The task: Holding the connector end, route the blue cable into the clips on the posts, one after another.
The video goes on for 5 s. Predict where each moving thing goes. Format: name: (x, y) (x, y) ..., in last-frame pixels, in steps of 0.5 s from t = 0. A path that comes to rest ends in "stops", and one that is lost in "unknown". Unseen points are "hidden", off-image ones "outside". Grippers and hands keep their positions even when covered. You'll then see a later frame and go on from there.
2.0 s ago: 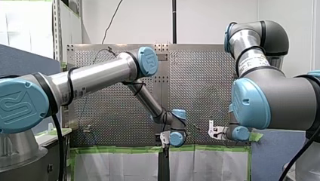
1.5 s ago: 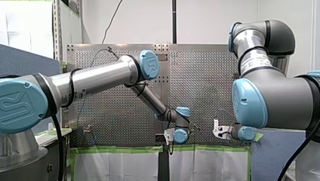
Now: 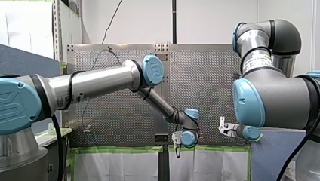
robot's left gripper: (196, 134) (198, 135) (195, 131) (194, 131) (195, 133) (194, 132) (193, 131) (192, 131) (190, 126) (187, 126) (185, 122)
robot's right gripper: (228, 130) (227, 132) (228, 129) (227, 128) (228, 127) (228, 128) (228, 131) (229, 130) (228, 129) (228, 124) (226, 122)

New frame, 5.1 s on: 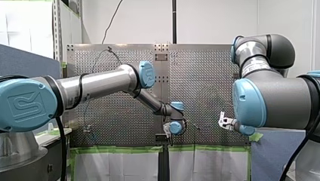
robot's left gripper: (185, 122) (186, 124) (187, 129) (193, 126) (194, 124) (188, 136) (196, 136) (194, 134) (194, 134) (194, 133) (191, 133)

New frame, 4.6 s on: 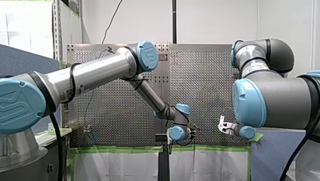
robot's left gripper: (192, 133) (192, 133) (200, 123) (192, 114) (180, 110) (174, 104) (168, 99) (162, 94) (154, 92) (150, 88) (150, 80)
robot's right gripper: (226, 128) (226, 128) (227, 128) (227, 128) (226, 128) (226, 128) (228, 131) (231, 125) (229, 116) (224, 100) (222, 91)

